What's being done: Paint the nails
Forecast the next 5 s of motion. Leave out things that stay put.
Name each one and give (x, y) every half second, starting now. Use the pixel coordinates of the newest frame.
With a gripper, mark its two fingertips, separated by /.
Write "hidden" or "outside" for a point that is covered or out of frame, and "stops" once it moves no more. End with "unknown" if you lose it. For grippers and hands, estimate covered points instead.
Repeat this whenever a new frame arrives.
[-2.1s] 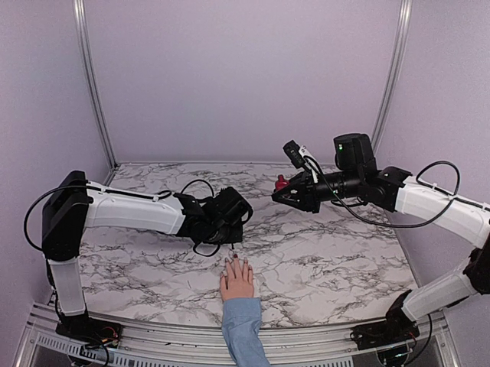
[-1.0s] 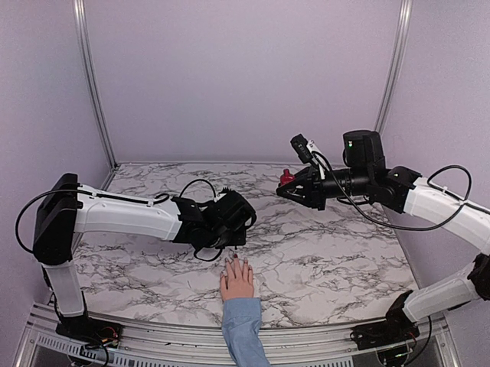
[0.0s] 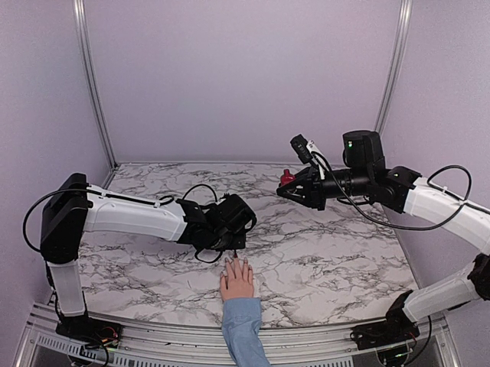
white-capped polish brush: (234, 243) (233, 243) (232, 241) (231, 239) (230, 238) (229, 227) (232, 231) (235, 236) (235, 238) (234, 241) (231, 239)
robot's left gripper: (231, 237)/(235, 237) (230, 238)/(235, 238) (229, 236)/(234, 236) (229, 235)/(234, 235) (228, 234)/(233, 234) (225, 221)/(230, 220) (229, 228)/(234, 227) (234, 229)/(238, 228) (232, 235)/(237, 234) (231, 238)/(236, 237) (228, 236)/(233, 235)

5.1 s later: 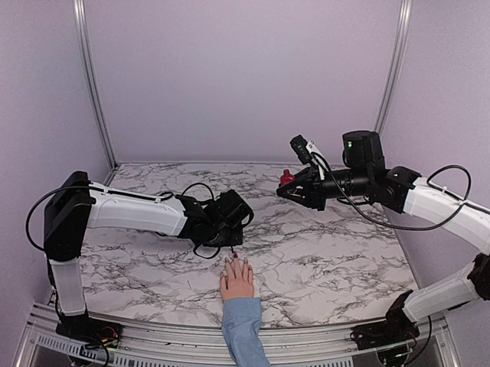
red nail polish bottle: (287, 180) (286, 180) (287, 167) (286, 163) stops
white-capped polish brush: (230, 239) (224, 198) (256, 107) (279, 122) (277, 126) (276, 129) (276, 135) (277, 138) (280, 144) (284, 150) (285, 151)
robot's left gripper: (228, 235)/(232, 235) (224, 189)/(229, 188) (257, 100)/(261, 99) (276, 115)/(280, 114) (275, 116)/(279, 116) (273, 122)/(277, 122) (273, 129)/(278, 129) (274, 132)/(279, 132) (279, 138)/(284, 138) (283, 144)/(288, 145) (284, 145)/(292, 148)
robot's right gripper: (278, 192)/(280, 188) (277, 193)/(279, 189) (275, 181)/(275, 176) (275, 178)/(274, 173) stops

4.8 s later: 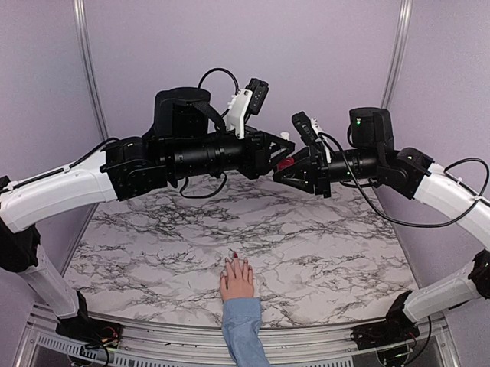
red nail polish bottle: (286, 164) (286, 164) (284, 164) (284, 165) (284, 167) (286, 171) (291, 174) stops
white-capped polish brush: (286, 151) (285, 150) (284, 147) (279, 138) (265, 134) (237, 168) (224, 223) (232, 239) stops
robot's left gripper: (284, 144)/(294, 148) (282, 147)/(288, 149) (281, 145)/(286, 147) (278, 137)/(283, 139) (266, 121)/(271, 122) (231, 171)/(236, 172) (224, 217)/(229, 217) (234, 234)/(239, 234) (233, 236)/(237, 235) stops
robot's right gripper: (274, 178)/(274, 172) (273, 178)/(274, 173) (273, 180)/(273, 174) (273, 180)/(273, 174) (272, 181)/(273, 175) (274, 188)/(275, 183) (281, 188)/(282, 183) stops

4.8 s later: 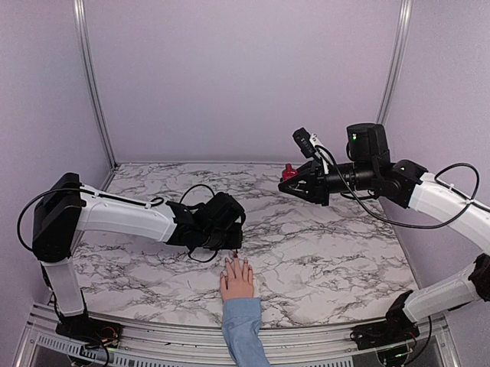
white-capped polish brush: (235, 242) (234, 242) (232, 241) (230, 238) (229, 234) (233, 242) stops

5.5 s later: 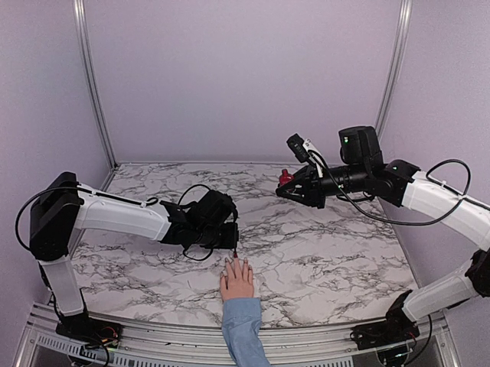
red nail polish bottle: (286, 180) (286, 180) (285, 180) (284, 181) (284, 181) (284, 181) (284, 181) (284, 181) (284, 181) (289, 177) (298, 168)
white-capped polish brush: (234, 242) (232, 242) (231, 242) (231, 239) (232, 238) (234, 241) (233, 243) (233, 240) (232, 234) (235, 230) (242, 237)
robot's left gripper: (232, 238)/(236, 238) (230, 238)/(234, 238) (229, 238)/(233, 238) (230, 236)/(234, 236) (229, 233)/(233, 232) (233, 238)/(237, 238) (231, 241)/(235, 241) (231, 238)/(235, 238) (230, 234)/(235, 234) (234, 223)/(239, 223) (240, 231)/(245, 231)
robot's right gripper: (277, 192)/(280, 188) (278, 192)/(280, 188) (277, 193)/(279, 189) (276, 194)/(278, 189) (276, 193)/(278, 189) (276, 193)/(279, 189) (277, 194)/(279, 190) (277, 194)/(279, 190) (277, 194)/(279, 190) (280, 190)/(282, 186) (291, 178)/(294, 174)

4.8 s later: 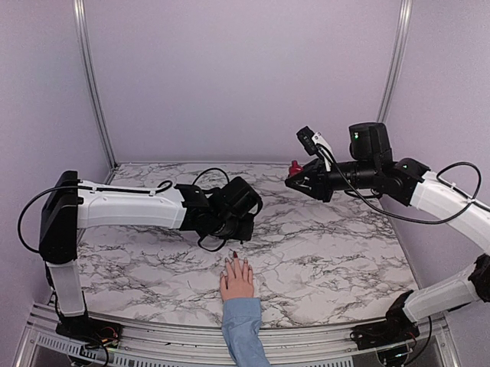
red nail polish bottle: (296, 171) (301, 166) stops
white-capped polish brush: (243, 233) (242, 242) (239, 243) (238, 241) (240, 238) (241, 242) (238, 242) (237, 240) (235, 237) (236, 236) (237, 240)
robot's left gripper: (239, 227)/(244, 227) (238, 239)/(243, 239) (233, 241)/(237, 242) (231, 238)/(236, 239) (234, 234)/(239, 235) (235, 239)/(241, 240) (232, 239)/(237, 240) (231, 238)/(236, 238) (229, 230)/(233, 231) (233, 233)/(238, 233) (234, 237)/(239, 237)
robot's right gripper: (286, 183)/(289, 179) (293, 176)/(296, 173) stops

